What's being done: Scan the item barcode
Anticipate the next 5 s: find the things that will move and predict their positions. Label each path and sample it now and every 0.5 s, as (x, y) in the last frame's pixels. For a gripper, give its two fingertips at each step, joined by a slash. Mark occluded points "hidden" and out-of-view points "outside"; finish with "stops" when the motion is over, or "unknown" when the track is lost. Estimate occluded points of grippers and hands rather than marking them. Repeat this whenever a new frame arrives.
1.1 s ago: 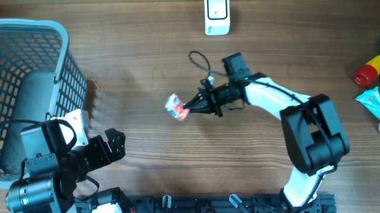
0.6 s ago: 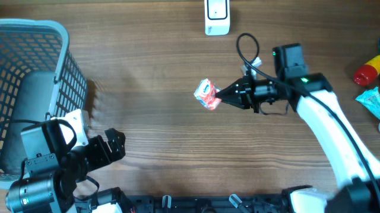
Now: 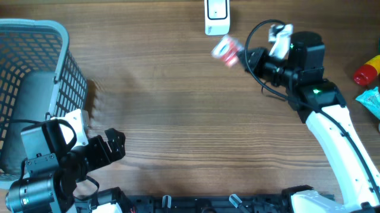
small red and white packet: (227, 50) (245, 0) (217, 1) (291, 49) (349, 87) stops
robot's right gripper: (242, 50)/(242, 50) outside outside outside (358, 87)/(367, 95) (363, 27)/outside (355, 22)/(379, 42) (308, 75)/(343, 72) (291, 104)/(322, 100) (281, 106)/(309, 109) (281, 106)/(309, 109)

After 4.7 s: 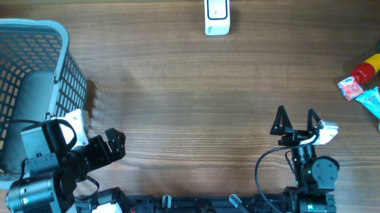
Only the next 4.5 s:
robot's left gripper: (93, 148)/(124, 136) (96, 123)/(130, 120) (111, 101)/(146, 116) (111, 111)/(142, 116) (108, 111)/(139, 115) stops
robot's right gripper: (281, 106)/(309, 109) (281, 106)/(309, 109) (281, 106)/(309, 109) (281, 106)/(309, 109) (281, 106)/(309, 109) (282, 106)/(311, 109) (280, 107)/(311, 108) (273, 109)/(304, 108) stops

